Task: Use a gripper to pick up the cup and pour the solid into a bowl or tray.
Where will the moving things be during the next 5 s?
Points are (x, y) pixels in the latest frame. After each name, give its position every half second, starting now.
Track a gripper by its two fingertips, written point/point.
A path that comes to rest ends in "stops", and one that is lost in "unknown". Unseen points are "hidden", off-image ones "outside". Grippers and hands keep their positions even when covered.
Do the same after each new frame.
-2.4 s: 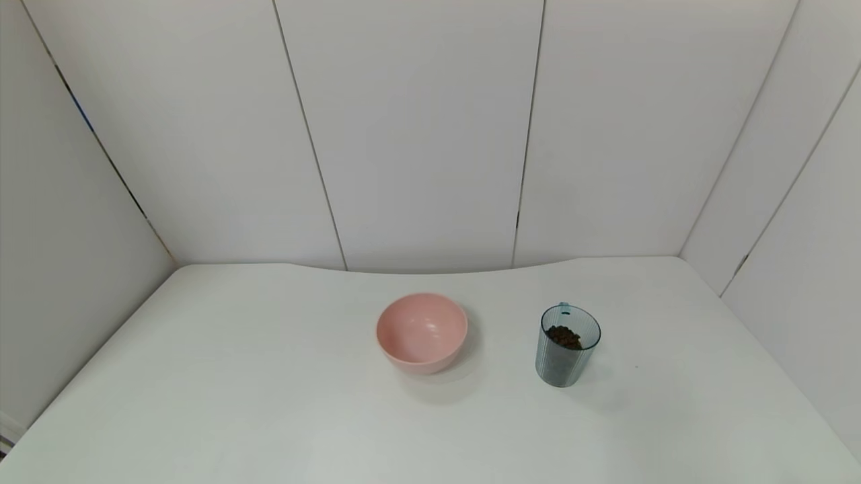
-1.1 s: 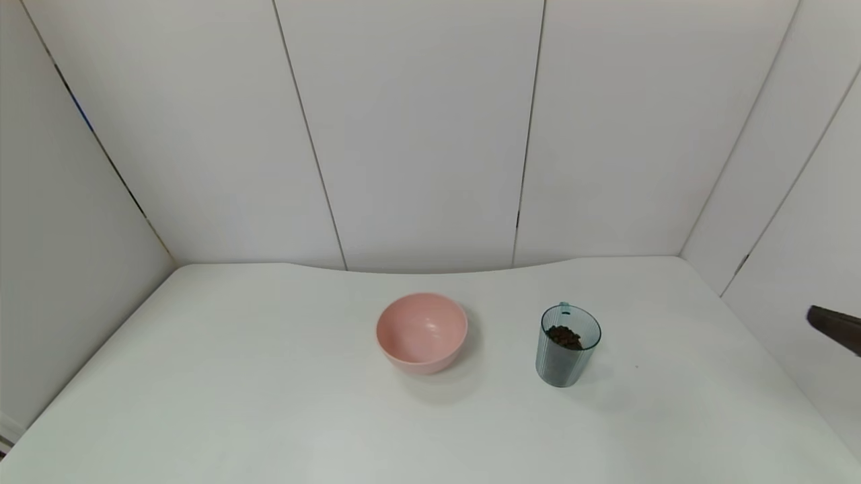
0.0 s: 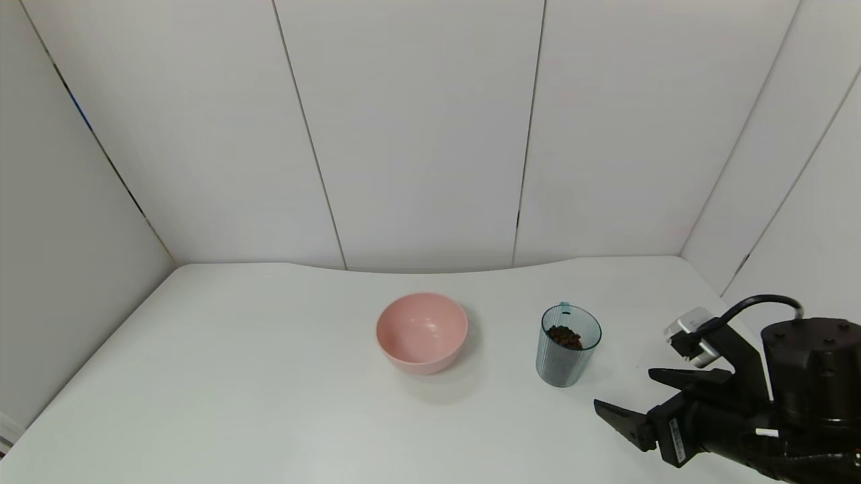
robot's right gripper: (607, 405)/(660, 374) (569, 411)/(620, 383) (557, 414)/(608, 389) (549, 413)/(599, 390) (540, 391)/(590, 371) (538, 375)/(588, 359) (535, 365)/(585, 350) (535, 358)/(585, 345) (537, 355)/(586, 342) (543, 353)/(582, 343) (543, 353)/(582, 344)

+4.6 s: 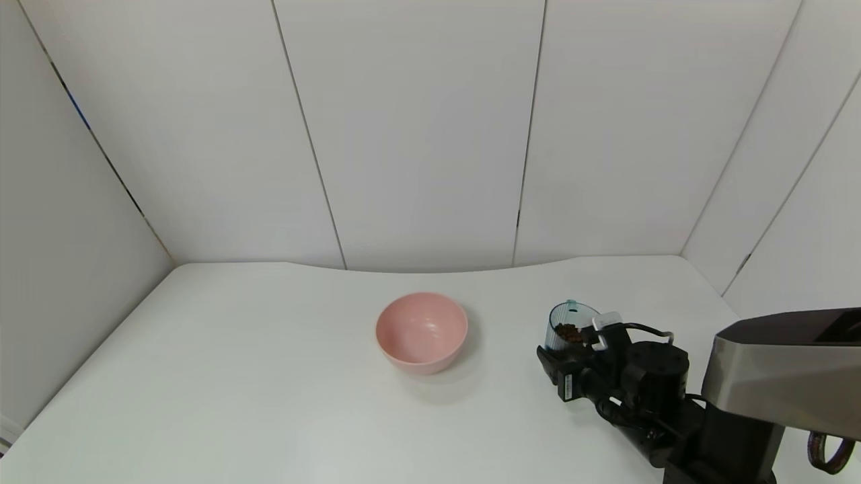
translucent blue cup: (573, 343) (573, 343) (573, 334) (563, 291) (539, 281) (512, 281) (493, 283) (487, 289) (482, 294) stops
dark coffee beans: (570, 343) (570, 343) (570, 334) (562, 294) hidden hidden hidden hidden hidden hidden hidden
robot's right gripper: (543, 353)/(582, 343) (544, 354)/(582, 344) (544, 346)/(583, 336) (539, 322)/(579, 309) (518, 280)/(560, 262) (490, 289)/(532, 262) (482, 310)/(520, 278) (488, 321)/(522, 284) (488, 325)/(517, 285) (487, 325)/(513, 281) (491, 332)/(512, 287)

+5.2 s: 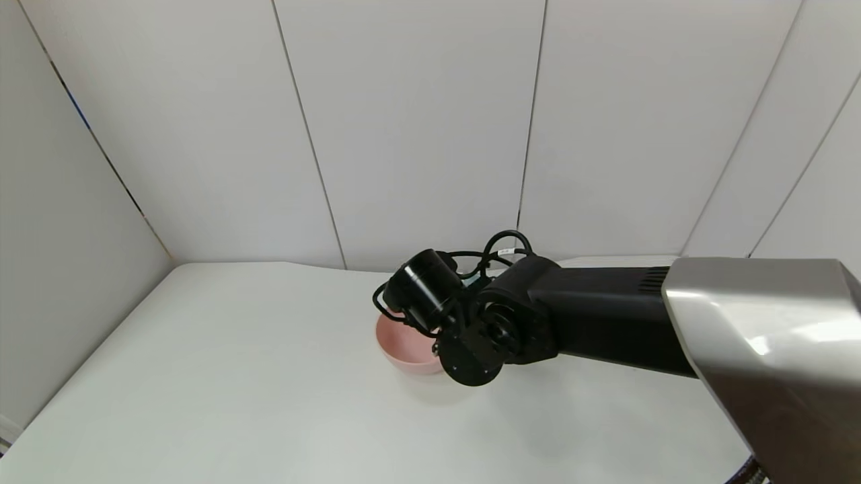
robot's right gripper: (493, 335)/(512, 289) (500, 335)/(515, 290) (499, 333)/(511, 288) (484, 316)/(491, 272) (489, 315)/(493, 271) (490, 316)/(492, 271) (493, 313)/(493, 268) (495, 313)/(495, 268) (493, 318)/(492, 274) (491, 319)/(490, 275) (489, 312)/(491, 269)

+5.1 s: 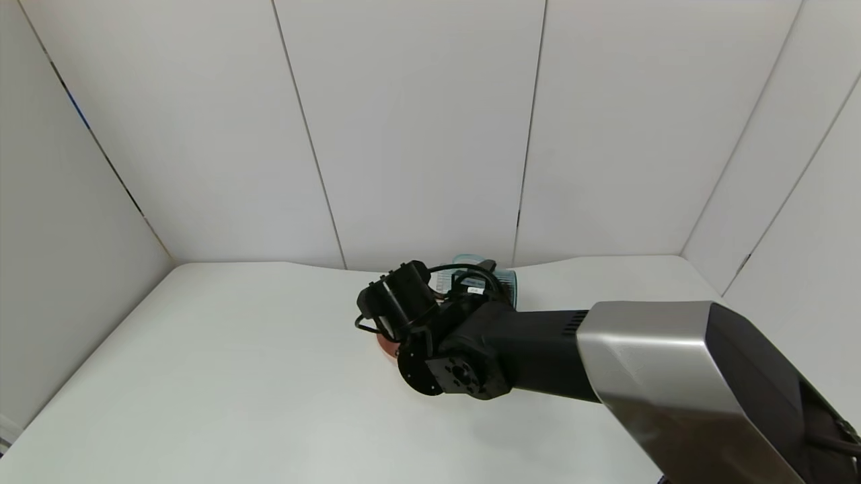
translucent blue cup: (475, 289) (474, 288) (471, 285) (470, 284) (472, 277) (476, 271) (484, 275) (491, 279) (507, 274) (520, 284) (533, 301)
dark coffee beans: (472, 301) hidden hidden hidden hidden (426, 343) stops
robot's right gripper: (488, 310)/(491, 267) (488, 309)/(490, 265) (485, 306)/(485, 262) (486, 305)/(485, 261) (484, 299)/(490, 257) (489, 295)/(507, 255) (486, 309)/(518, 273) (481, 302)/(523, 275) (485, 289)/(532, 270) (501, 285)/(547, 273) (518, 306)/(564, 298)

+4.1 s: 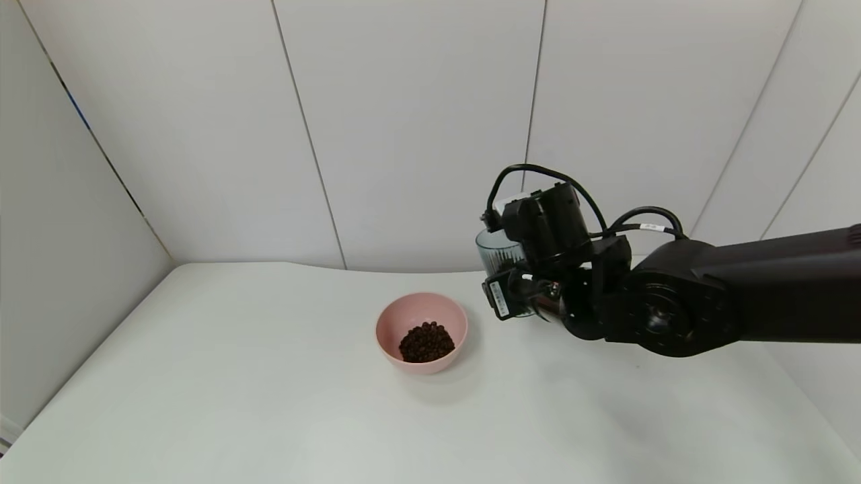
translucent blue cup: (511, 272) (524, 289) (536, 306) (544, 325) (541, 339) stops
robot's right gripper: (490, 287)/(537, 270) (506, 291)/(552, 281) (521, 313)/(566, 305) (521, 337)/(566, 331) (519, 351)/(562, 345) (516, 355)/(562, 348) (513, 355)/(565, 346) (526, 367)/(581, 353) (575, 378)/(636, 356) (678, 379)/(750, 354) (860, 363)/outside

